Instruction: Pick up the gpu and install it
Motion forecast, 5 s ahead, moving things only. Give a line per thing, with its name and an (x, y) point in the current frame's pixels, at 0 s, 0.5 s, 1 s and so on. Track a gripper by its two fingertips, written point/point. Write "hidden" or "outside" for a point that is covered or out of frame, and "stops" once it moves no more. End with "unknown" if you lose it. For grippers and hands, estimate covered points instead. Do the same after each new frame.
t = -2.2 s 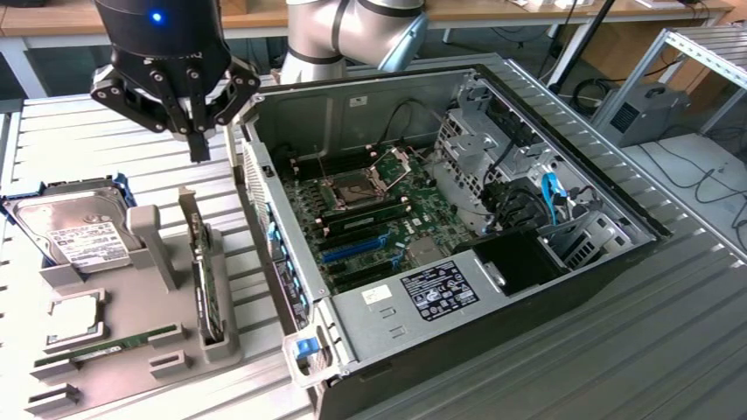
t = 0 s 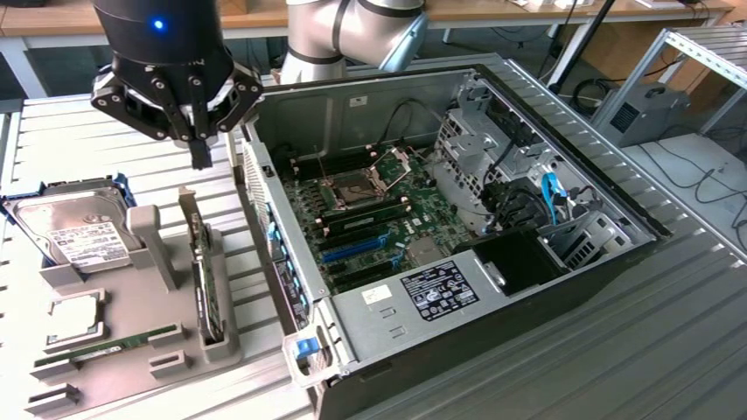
gripper: (204, 162)/(204, 163) (205, 164)/(204, 164) (205, 166)/(205, 166) (206, 168)/(205, 168) (206, 169)/(206, 169) (207, 171)/(206, 171) (207, 172)/(207, 172) (208, 174)/(207, 174) (208, 176)/(207, 176) stops

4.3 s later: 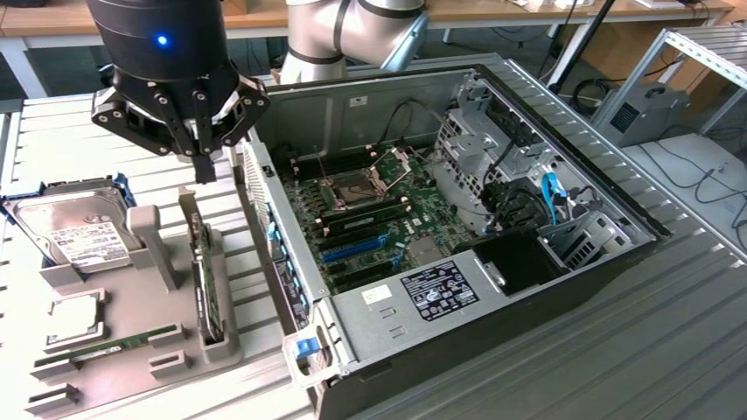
gripper: (209, 177)/(208, 177) (209, 179)/(208, 179) (210, 181)/(209, 181) (210, 183)/(210, 183) (211, 185)/(210, 185) (211, 186)/(210, 186) (212, 188)/(211, 188) (212, 190)/(212, 190) (213, 192)/(212, 192) stops

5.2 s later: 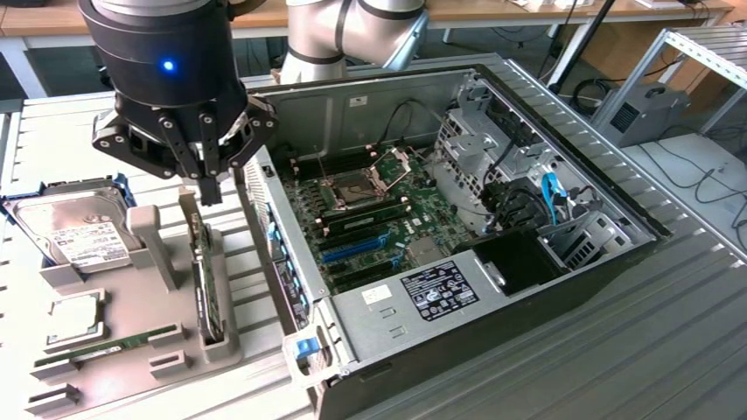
gripper: (214, 198)/(214, 198) (215, 201)/(215, 201) (223, 228)/(222, 228) (234, 266)/(233, 266) (235, 272)/(234, 272) (233, 265)/(232, 266) (228, 254)/(228, 255) (226, 249)/(226, 250) stops

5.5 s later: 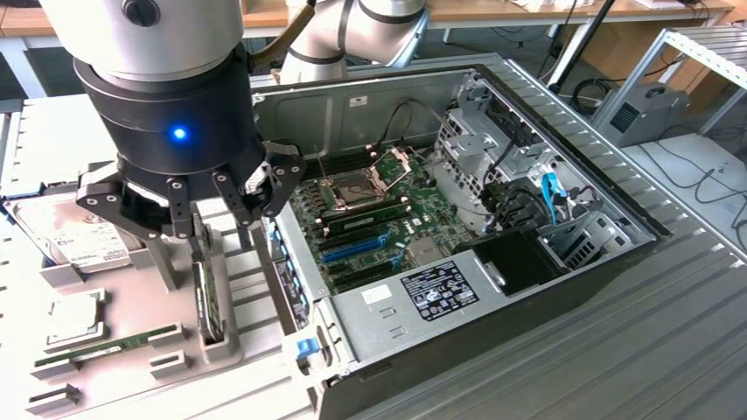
gripper: (242, 246)/(209, 253) (246, 245)/(205, 254) (243, 246)/(202, 256) (236, 250)/(195, 259) (233, 251)/(191, 261) (230, 253)/(188, 262) (228, 254)/(186, 263) (225, 255)/(184, 264) stops

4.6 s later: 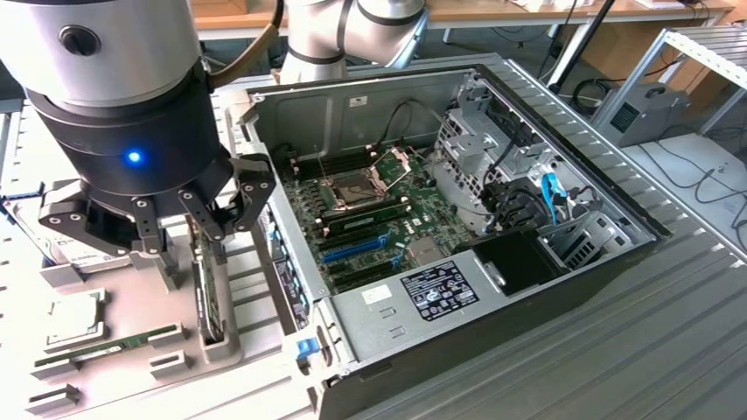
gripper: (222, 258)/(180, 267) (220, 258)/(179, 268) (219, 259)/(177, 269) (217, 260)/(175, 270) (217, 261)/(175, 270) (216, 261)/(174, 271) (214, 262)/(171, 272) (211, 263)/(168, 273) stops

